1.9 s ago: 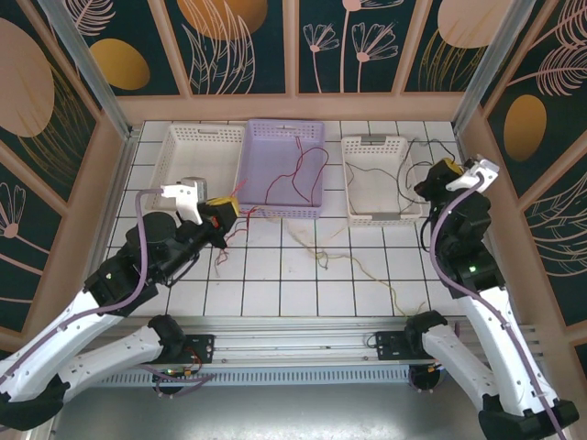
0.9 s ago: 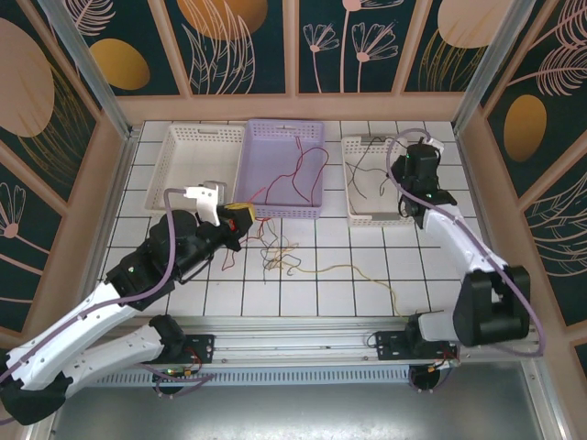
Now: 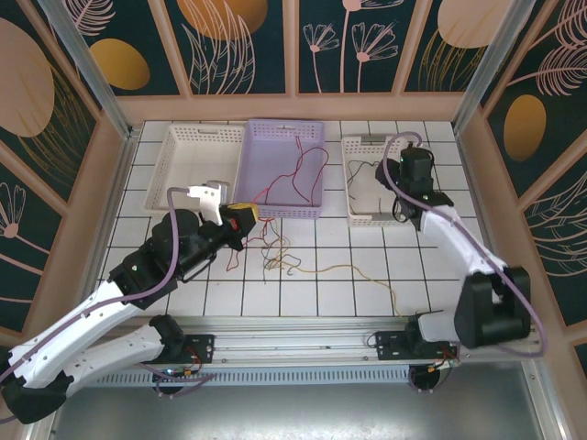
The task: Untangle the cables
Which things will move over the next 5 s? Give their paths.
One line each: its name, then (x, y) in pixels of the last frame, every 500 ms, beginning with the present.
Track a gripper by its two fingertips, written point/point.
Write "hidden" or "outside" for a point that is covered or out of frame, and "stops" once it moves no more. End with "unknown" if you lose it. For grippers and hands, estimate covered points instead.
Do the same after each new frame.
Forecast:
red cable: (250, 229) (254, 228) (255, 226) (255, 223) (241, 208) (208, 191) (157, 166) (147, 157) (198, 158) (249, 158) (277, 162)
black cable: (277, 254) (278, 254) (279, 253) (283, 252) (295, 244) (321, 234) (328, 230) (324, 235) (323, 238) (326, 237) (328, 238)
yellow cable: (277, 250) (279, 250) (281, 250) (284, 248) (303, 241) (308, 233) (325, 230) (335, 230) stops
yellow cable: (348, 274) (348, 274) (348, 274) (348, 273) (357, 269) (369, 266) (373, 265) (371, 263) (364, 255) (361, 250) (360, 250)
robot's left gripper: (255, 206)/(255, 206) (259, 203)/(259, 203) (260, 201)/(260, 201) (249, 200)/(249, 200) (213, 189)/(213, 189) (175, 174)/(175, 174) (155, 155)/(155, 155) (116, 145)/(116, 145) (189, 157)/(189, 157) (250, 140)/(250, 140) (278, 144)/(278, 144)
robot's right gripper: (385, 166)/(400, 173) (304, 226)/(317, 216) (277, 241)/(288, 229) (285, 227)/(285, 227) (322, 223)/(322, 223) (351, 226)/(351, 226) (361, 231)/(361, 231) (362, 236)/(362, 236) (357, 222)/(357, 222) (354, 216)/(354, 216) (350, 214)/(350, 214)

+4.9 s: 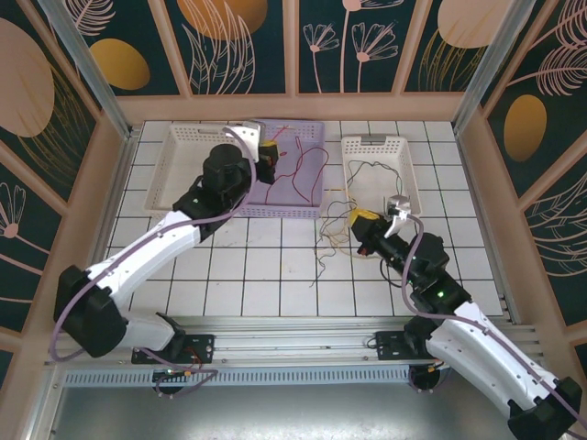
red cable: (275, 159) (281, 169) (284, 180) (288, 193) stops
black cable: (328, 237) (327, 238) (327, 238) (327, 238) (325, 240) (323, 242) (318, 244) (299, 244) (296, 231) (287, 229) (283, 227)
yellow cable: (338, 230) (333, 232) (332, 232) (331, 233) (326, 233) (320, 233) (312, 232) (295, 221) (288, 199) (281, 195) (275, 193)
yellow cable: (360, 250) (358, 251) (357, 252) (357, 252) (355, 254) (354, 258) (352, 261) (349, 264) (348, 266) (343, 268) (338, 268)
robot's left gripper: (273, 143)/(273, 143) (286, 148)/(286, 148) (294, 158)/(295, 158) (287, 162)/(304, 164) (302, 180)/(315, 185) (313, 209)/(319, 214) (308, 207)/(308, 207) (293, 185)/(293, 185) (275, 161)/(275, 161) (268, 155)/(268, 155) (259, 151)/(259, 151)
robot's right gripper: (353, 212)/(353, 212) (348, 216)/(348, 216) (348, 216)/(348, 216) (347, 217)/(347, 217) (341, 217)/(341, 217) (337, 216)/(337, 216) (334, 217)/(334, 217) (323, 223)/(332, 220) (317, 243)/(326, 239) (297, 258)/(305, 252) (280, 261)/(290, 253)

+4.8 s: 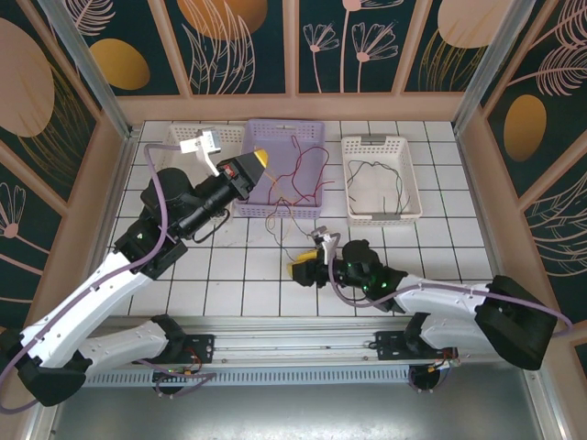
black cable: (284, 228) (280, 225) (265, 217) (272, 214) (295, 214) (338, 205) (351, 192) (356, 187) stops
yellow cable: (278, 193) (271, 192) (236, 177) (205, 169) (185, 170) (175, 184) (183, 185) (189, 181) (196, 177) (202, 174) (210, 175)
yellow cable: (339, 269) (335, 267) (331, 266) (325, 262) (325, 261) (360, 271) (371, 273) stops
robot's left gripper: (264, 152)/(264, 152) (257, 152)/(257, 152) (235, 142)/(235, 142) (172, 120)/(172, 120) (155, 122)/(155, 122) (154, 125)/(154, 125) (166, 129)/(166, 129) (178, 131)/(178, 131) (193, 132)/(193, 132) (200, 111)/(200, 111) (204, 125)/(204, 125)
robot's right gripper: (289, 265)/(297, 258) (275, 250)/(287, 242) (265, 245)/(265, 245) (304, 235)/(304, 235) (352, 208)/(352, 208) (366, 177)/(366, 176) (369, 149)/(369, 149) (369, 135)/(369, 135) (367, 137)/(367, 137) (364, 142)/(364, 142) (360, 147)/(360, 147)

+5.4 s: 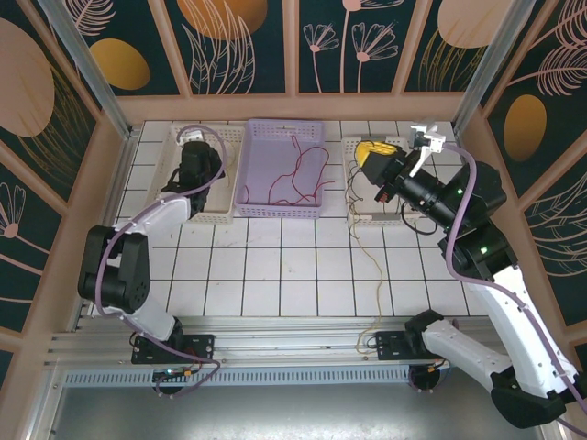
black cable: (353, 184) (351, 176) (348, 166) (340, 155) (332, 144) (326, 135) (328, 133) (341, 133) (368, 134) (398, 130) (429, 126)
yellow cable: (371, 275) (370, 275) (369, 274) (362, 274) (354, 275) (349, 274) (349, 273) (344, 278) (322, 283) (292, 267) (263, 251)
robot's left gripper: (202, 158)/(210, 156) (187, 162)/(216, 150) (197, 176)/(224, 164) (257, 202)/(282, 202) (298, 231)/(320, 237) (338, 244)/(356, 257) (349, 252)/(351, 253) (340, 257)/(340, 257) (305, 256)/(305, 256) (272, 235)/(272, 235) (248, 227)/(248, 227)
robot's right gripper: (360, 147)/(360, 147) (356, 140)/(356, 140) (347, 117)/(347, 117) (333, 59)/(333, 59) (327, 46)/(327, 46) (324, 46)/(324, 46) (324, 47)/(324, 47) (371, 35)/(371, 35) (435, 11)/(435, 11) (466, 15)/(466, 15) (517, 32)/(517, 32)

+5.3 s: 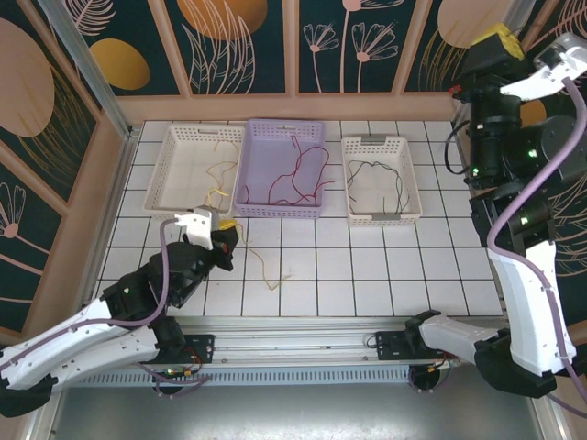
black cable: (445, 124) (404, 137) (392, 140) (378, 144) (378, 154) (382, 165) (385, 172) (381, 181) (373, 182) (364, 183) (362, 186)
yellow cable: (247, 243) (237, 224) (230, 222) (223, 220) (207, 206) (198, 194) (198, 184) (204, 172) (187, 164) (170, 156) (174, 158)
robot's left gripper: (235, 222)/(235, 222) (219, 203)/(219, 203) (209, 201)/(209, 201) (205, 201)/(205, 201) (187, 190)/(187, 190) (185, 177)/(185, 177) (194, 167)/(194, 167) (198, 153)/(198, 153) (179, 142)/(179, 142) (151, 123)/(151, 123) (160, 129)/(160, 129)
robot's right gripper: (493, 27)/(494, 27) (459, 31)/(459, 31) (424, 44)/(424, 44) (414, 58)/(414, 58) (404, 85)/(404, 85) (418, 93)/(418, 93) (436, 103)/(436, 103) (410, 120)/(410, 120) (394, 150)/(394, 150) (374, 170)/(381, 172) (369, 166)/(381, 170)

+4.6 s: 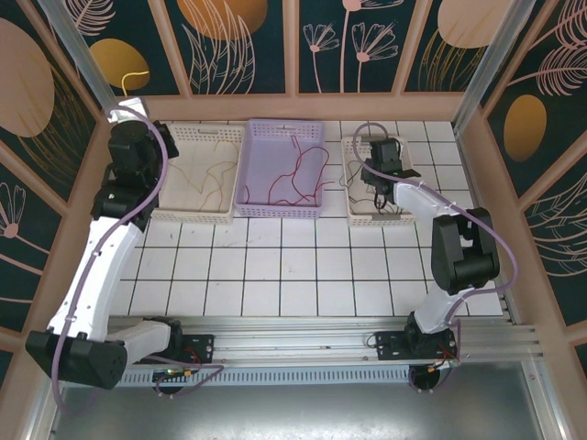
yellow cable: (166, 154) (176, 159) (188, 166) (195, 172) (197, 174) (195, 179) stops
robot's left gripper: (150, 124)/(150, 124) (160, 131)/(160, 131) (177, 141)/(177, 141) (186, 151)/(191, 150) (182, 150)/(205, 145) (177, 137)/(207, 128) (182, 137)/(212, 129) stops
robot's right gripper: (371, 169)/(381, 172) (366, 168)/(379, 172) (344, 185)/(357, 187) (343, 191)/(351, 192) (345, 190)/(349, 190) (347, 185)/(351, 186) (347, 177)/(352, 178) (346, 179)/(349, 180) (348, 179)/(348, 179) (358, 174)/(358, 174) (390, 183)/(390, 183)

